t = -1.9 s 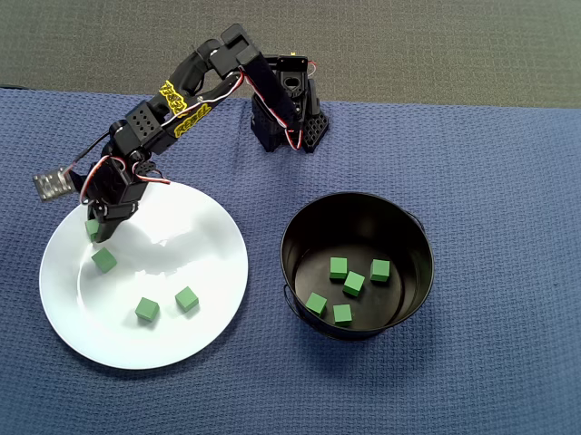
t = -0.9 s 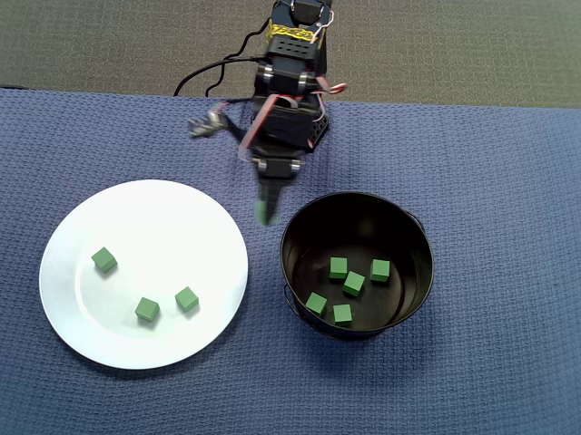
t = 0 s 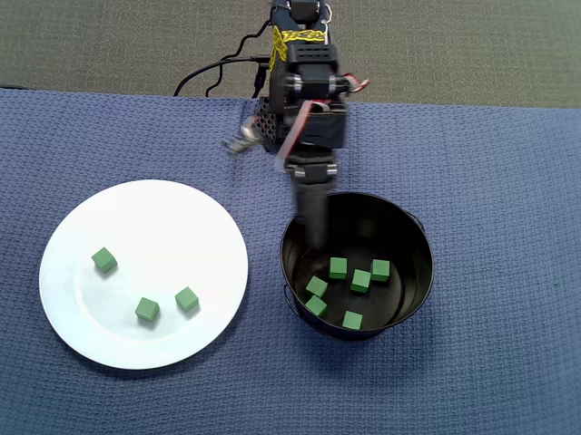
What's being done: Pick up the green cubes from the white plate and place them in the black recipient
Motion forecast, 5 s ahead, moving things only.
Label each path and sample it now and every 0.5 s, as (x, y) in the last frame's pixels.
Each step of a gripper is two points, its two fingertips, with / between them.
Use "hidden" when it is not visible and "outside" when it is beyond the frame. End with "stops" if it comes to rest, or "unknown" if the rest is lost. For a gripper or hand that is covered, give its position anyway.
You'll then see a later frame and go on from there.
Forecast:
green cube: (187, 299) (187, 299) (187, 299) (187, 299) (187, 299) (187, 299) (187, 299) (187, 299) (186, 298) (184, 297) (182, 283)
gripper: (303, 227)/(316, 249) (179, 232)/(177, 255) (154, 261)/(166, 278) (172, 266)/(185, 280) (166, 278)/(179, 292) (170, 288)/(184, 301) (174, 296)/(186, 307) (175, 300)/(186, 310) (178, 300)/(188, 309) (179, 299)/(182, 301) (179, 290)/(181, 292)

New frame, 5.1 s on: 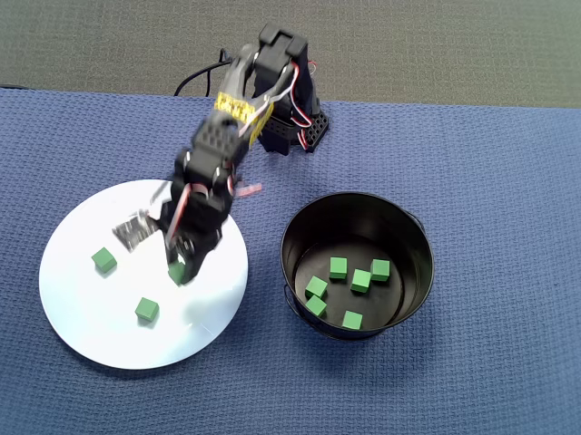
green cube: (179, 272) (238, 271) (297, 271) (356, 270) stops
green cube: (147, 309) (147, 309) (147, 309) (147, 309) (147, 309) (147, 309) (147, 309) (147, 309) (144, 308) (138, 305) (156, 282)
gripper: (174, 278)/(176, 280) (222, 205)/(223, 207) (352, 242)/(355, 244) (290, 244)/(313, 264) (109, 254)/(127, 278) (107, 272)/(132, 297) (123, 294)/(152, 317) (126, 301)/(151, 321) (127, 305)/(145, 319) (129, 305)/(132, 307) (138, 289)/(141, 291)

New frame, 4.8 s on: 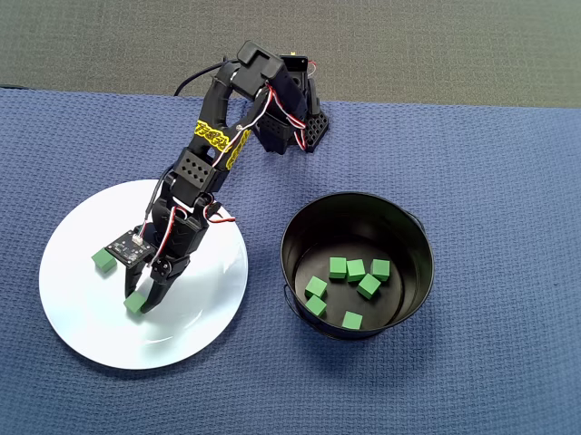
green cube: (136, 303) (185, 252) (252, 260) (323, 283) (380, 302) stops
gripper: (130, 304)/(132, 306) (161, 256)/(163, 258) (294, 236)/(296, 237) (366, 253)/(389, 265) (239, 237)/(247, 256) (94, 238)/(97, 259) (69, 251)/(82, 271) (88, 259)/(102, 277) (89, 259)/(103, 277) (87, 257)/(98, 271) (90, 258)/(99, 270)

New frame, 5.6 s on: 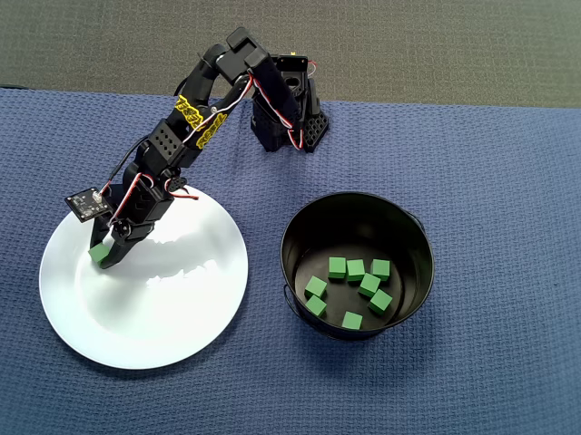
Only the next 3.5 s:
green cube: (101, 254) (99, 238) (179, 212) (318, 245) (355, 279) (348, 309) stops
gripper: (92, 257)/(93, 259) (92, 242)/(93, 245) (179, 216)/(179, 218) (334, 250)/(335, 252) (360, 246)/(372, 267) (269, 205)/(268, 217) (255, 199)/(255, 199) (261, 201)/(261, 201)

